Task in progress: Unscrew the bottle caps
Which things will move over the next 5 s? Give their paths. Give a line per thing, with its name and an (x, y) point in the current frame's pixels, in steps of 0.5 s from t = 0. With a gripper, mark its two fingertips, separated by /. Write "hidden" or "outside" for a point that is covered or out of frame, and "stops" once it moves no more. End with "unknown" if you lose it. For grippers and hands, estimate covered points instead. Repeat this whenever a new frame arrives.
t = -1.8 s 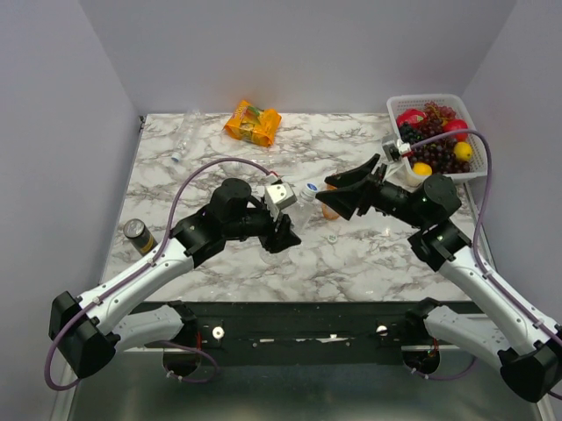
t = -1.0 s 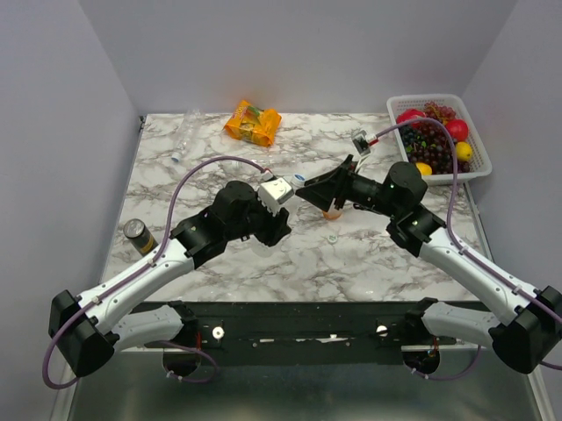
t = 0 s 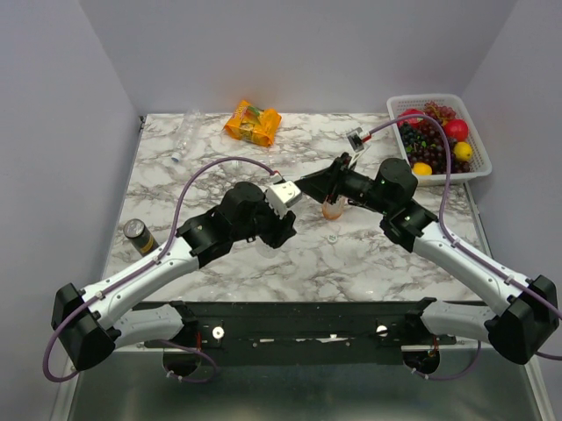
clear plastic bottle: (282, 218) (287, 222) (294, 229) (294, 232) (279, 214) stops
blue and white bottle cap: (303, 182) (307, 184) (317, 191) (336, 175) hidden hidden hidden hidden hidden hidden (364, 227)
robot's left gripper: (285, 219)/(296, 231) (294, 225)/(302, 239) (307, 236)/(310, 251) (306, 239)/(309, 254) (284, 211)/(294, 225) stops
robot's right gripper: (294, 183)/(299, 180) (298, 186)/(302, 181) (310, 198)/(309, 190) (326, 186)/(326, 177) (371, 148)/(380, 146) (372, 202)/(381, 203) (364, 223)/(372, 224) (360, 223)/(368, 224) (360, 223)/(369, 225) (358, 224)/(371, 227) (365, 204)/(382, 207)

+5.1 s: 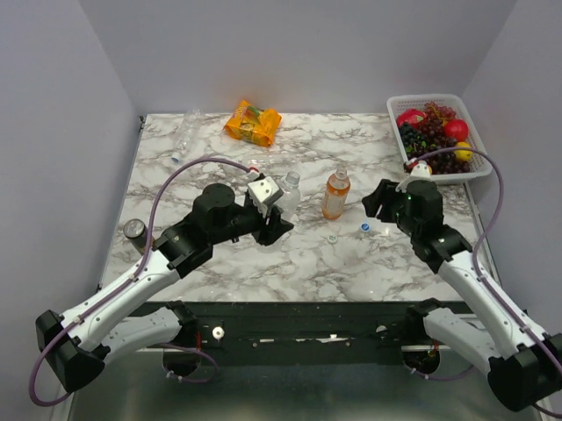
clear plastic bottle: (279, 211) (296, 231) (297, 232) (298, 232) (310, 216) (360, 156) (396, 134) (396, 157) (377, 184) (366, 195) (366, 198)
robot's left gripper: (284, 212)/(294, 225) (299, 236)/(306, 251) (299, 237)/(305, 252) (298, 239)/(304, 254) (288, 219)/(303, 249) (262, 197)/(285, 225) (249, 189)/(275, 209) (247, 188)/(274, 207) (249, 191)/(275, 209) stops
robot's right gripper: (363, 199)/(380, 200) (326, 197)/(335, 189) (312, 215)/(319, 206) (308, 215)/(311, 211) (329, 203)/(333, 198) (385, 151)/(395, 149) (412, 112)/(423, 113) (413, 135)/(422, 136) (390, 166)/(399, 167) (376, 177)/(384, 177) (378, 178)/(386, 178)

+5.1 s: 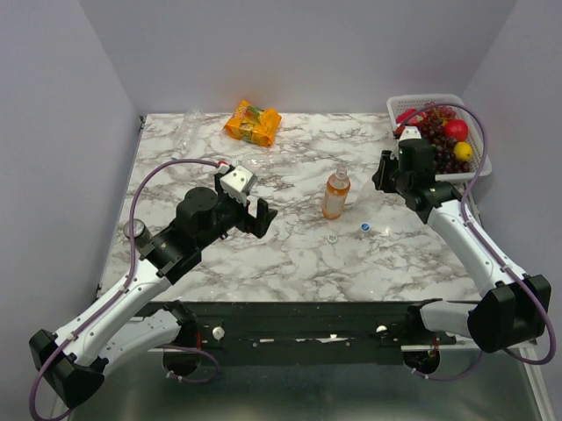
clear plastic bottle: (267, 162) (267, 162) (267, 162) (267, 162) (267, 162) (267, 162) (267, 162) (267, 162) (267, 162) (262, 157) (243, 141)
robot's left gripper: (250, 192)/(277, 210) (251, 193)/(277, 210) (251, 193)/(277, 210) (251, 192)/(277, 210) (246, 190)/(273, 205) (238, 159)/(265, 173) (264, 138)/(278, 162) (272, 145)/(281, 168) (275, 151)/(283, 173) (275, 155)/(282, 169) (242, 104)/(259, 115)
robot's right gripper: (377, 177)/(385, 177) (374, 178)/(385, 178) (370, 178)/(387, 178) (367, 177)/(387, 177) (382, 166)/(403, 166) (382, 160)/(402, 155) (397, 183)/(419, 175) (394, 185)/(415, 177) (392, 187)/(414, 179) (393, 188)/(414, 180) (367, 188)/(381, 178)

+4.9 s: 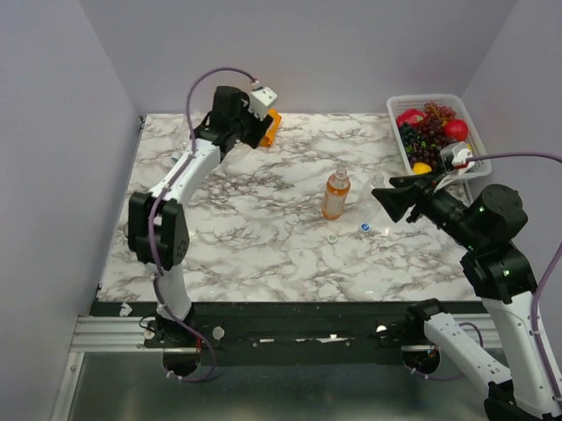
clear plastic bottle: (243, 144) (244, 132) (246, 164) (247, 165) (249, 167) (248, 170) (264, 181) (291, 220) (309, 271) (315, 297) (315, 300)
robot's left gripper: (251, 123)/(265, 134) (238, 108)/(255, 110) (236, 145)/(243, 140) (240, 149)/(243, 143) (243, 149)/(246, 143) (241, 152)/(248, 145) (221, 164)/(240, 165) (226, 170)/(253, 188) (284, 232)/(288, 267) (297, 265)/(292, 298) (297, 278)/(291, 306)
robot's right gripper: (373, 188)/(389, 178) (322, 192)/(334, 179) (276, 188)/(291, 175) (255, 192)/(270, 177) (248, 193)/(266, 176) (251, 190)/(264, 178) (265, 196)/(278, 183) (298, 243)/(308, 229) (320, 291)/(327, 278) (326, 312)/(328, 300) (326, 313)/(328, 302)

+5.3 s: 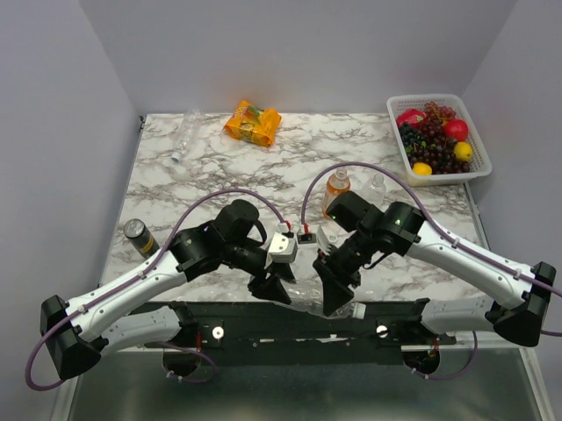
clear plastic bottle: (314, 299) (312, 277) (306, 253) (272, 210) (269, 206) (269, 204) (270, 205) (274, 207) (283, 210) (282, 212) (277, 212)
robot's left gripper: (296, 285)/(292, 301) (297, 271)/(296, 289) (284, 247)/(288, 266) (252, 216)/(264, 232) (247, 212)/(260, 227) (249, 211)/(262, 226) (253, 212)/(265, 228) (265, 203)/(285, 233) (288, 206)/(298, 225) (287, 213)/(297, 231) (277, 207)/(290, 224)
robot's right gripper: (325, 312)/(327, 300) (325, 286)/(336, 266) (325, 202)/(345, 183) (315, 182)/(328, 172) (303, 186)/(310, 177) (299, 186)/(304, 179) (299, 180)/(301, 177) (303, 185)/(305, 181) (309, 193)/(311, 188) (317, 190)/(327, 180) (307, 182)/(316, 177)

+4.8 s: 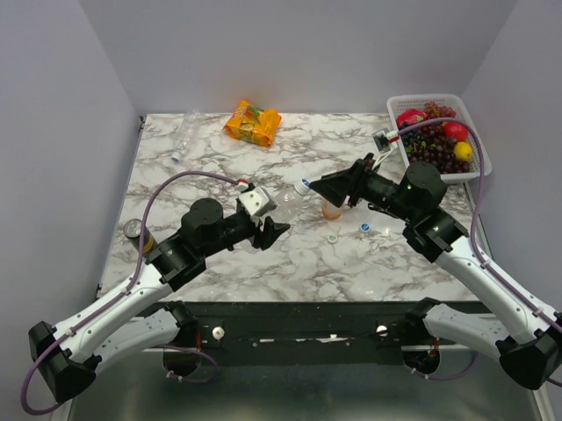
clear plastic bottle: (278, 212) (277, 210) (277, 210) (277, 212) (282, 231) (286, 247) (285, 243) (281, 231) (277, 219) stops
robot's left gripper: (278, 208)/(291, 225) (276, 206)/(290, 222) (277, 207)/(290, 223) (279, 209)/(291, 225) (294, 231)/(298, 251) (299, 246)/(298, 266) (294, 232)/(296, 254) (278, 210)/(290, 227) stops
robot's right gripper: (311, 184)/(321, 178) (303, 183)/(312, 178) (298, 185)/(304, 182) (298, 186)/(302, 183) (303, 211)/(304, 203) (310, 227)/(307, 215) (318, 234)/(319, 208) (315, 201)/(325, 191) (299, 191)/(310, 185) (291, 191)/(302, 185) (293, 188)/(300, 184)

